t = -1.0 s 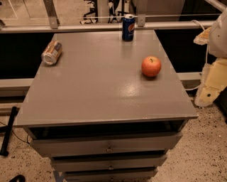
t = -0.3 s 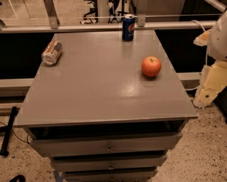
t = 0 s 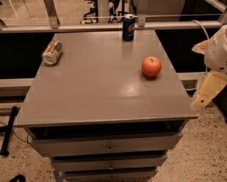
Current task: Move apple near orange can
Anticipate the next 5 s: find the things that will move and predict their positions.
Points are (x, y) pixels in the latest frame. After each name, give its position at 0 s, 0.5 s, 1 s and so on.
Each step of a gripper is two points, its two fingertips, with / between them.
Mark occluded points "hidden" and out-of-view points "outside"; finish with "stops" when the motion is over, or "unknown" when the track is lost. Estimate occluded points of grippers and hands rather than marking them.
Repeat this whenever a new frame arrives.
red apple: (151, 66) (151, 66) (151, 66) (151, 66) (151, 66) (152, 66) (152, 63) (152, 59) (153, 55) (138, 49) (120, 39)
robot gripper: (195, 107)/(193, 50) (180, 96)/(185, 46) (168, 83)/(182, 42) (159, 77)/(176, 45) (152, 75)/(167, 50) (146, 72)/(158, 54) (145, 70)/(150, 57) (146, 66)/(151, 53) (146, 62)/(152, 49) (131, 55)/(137, 43) (113, 46)/(118, 33)

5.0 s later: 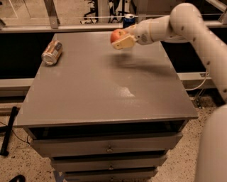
red apple: (120, 39) (107, 38) (94, 37) (86, 41) (78, 45) (75, 47) (73, 48) (70, 49) stops
robot gripper: (113, 46)/(118, 33) (101, 45)/(105, 33) (89, 43)/(92, 32) (81, 48)/(83, 36) (74, 52)/(75, 40) (71, 54)/(72, 42) (68, 55)/(69, 44) (66, 56)/(67, 45) (66, 56)/(67, 45) (69, 58)/(74, 42) (73, 60)/(80, 39)

